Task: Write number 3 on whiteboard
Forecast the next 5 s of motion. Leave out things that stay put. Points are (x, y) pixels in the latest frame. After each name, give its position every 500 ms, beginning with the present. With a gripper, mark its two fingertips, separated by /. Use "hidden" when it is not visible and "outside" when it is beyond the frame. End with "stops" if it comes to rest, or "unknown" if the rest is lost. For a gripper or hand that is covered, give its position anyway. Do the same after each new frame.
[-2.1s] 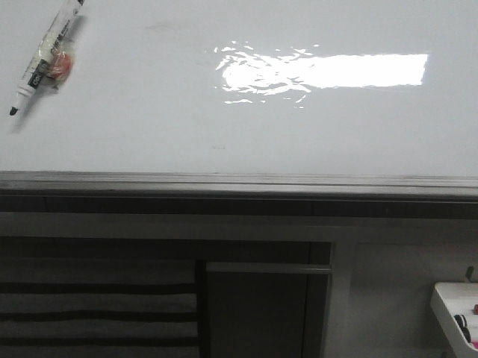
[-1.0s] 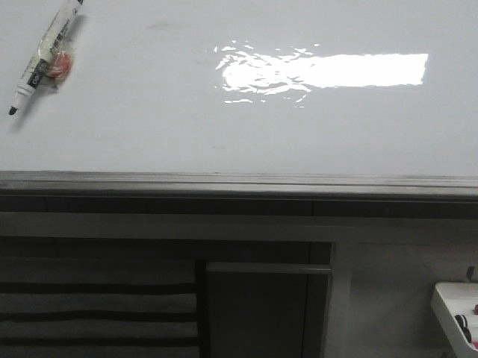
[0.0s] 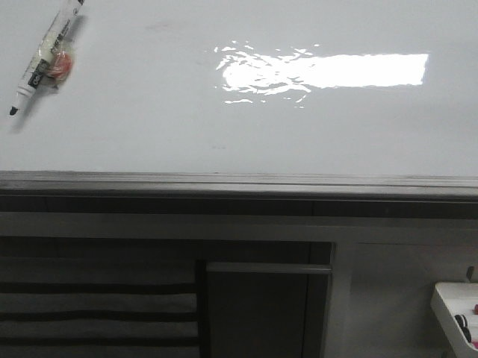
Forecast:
black whiteboard marker with taped red magnet: (49, 54) (49, 54) (49, 54) (49, 54) (49, 54) (49, 54) (53, 53) (81, 54) (110, 55) (134, 56) (174, 47)
left gripper: outside outside outside outside (1, 84)/(0, 60) (57, 110)/(36, 63) (49, 106)/(34, 73) (53, 108)/(47, 81) (67, 114)/(70, 89) (86, 121)/(97, 95) (97, 126)/(114, 98)

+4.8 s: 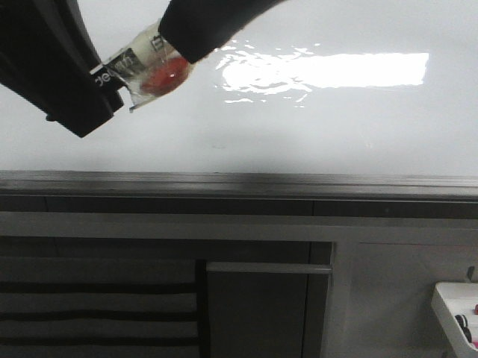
black whiteboard marker with taped red magnet: (149, 56) (212, 33) (275, 9) (396, 3) (390, 13) (314, 8) (300, 45) (316, 66) (275, 83) (227, 28) (217, 26)
left gripper: (97, 126)/(114, 98) outside outside outside outside outside outside outside outside (37, 37)/(52, 4) (110, 77)/(119, 44)
right gripper: (183, 52)/(169, 30) outside outside outside (433, 13)/(427, 0) outside outside (331, 66)/(320, 52) (294, 84)/(282, 68) (256, 31)/(242, 10) (247, 31)/(233, 10)

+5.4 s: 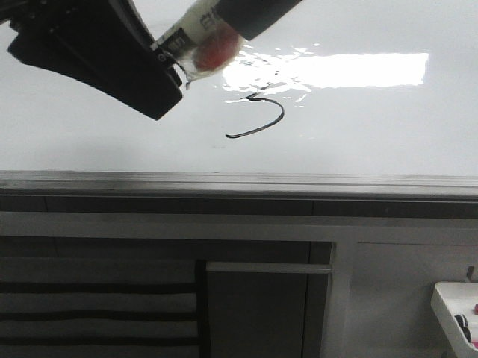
black whiteboard marker with taped red magnet: (209, 24) (210, 22) (211, 20) (211, 19) (76, 3) (24, 21) (26, 45) (32, 59) stops
left gripper: (169, 108)/(172, 77) (171, 107)/(174, 77) (173, 105)/(176, 77) (175, 104)/(178, 77) (59, 44)/(57, 24) (16, 75)/(9, 53) (21, 92)/(8, 65) (28, 97)/(10, 66) outside outside outside
right gripper: (240, 31)/(226, 9) (241, 36)/(227, 11) (242, 40)/(227, 14) (243, 45)/(228, 16) outside outside outside outside outside outside outside

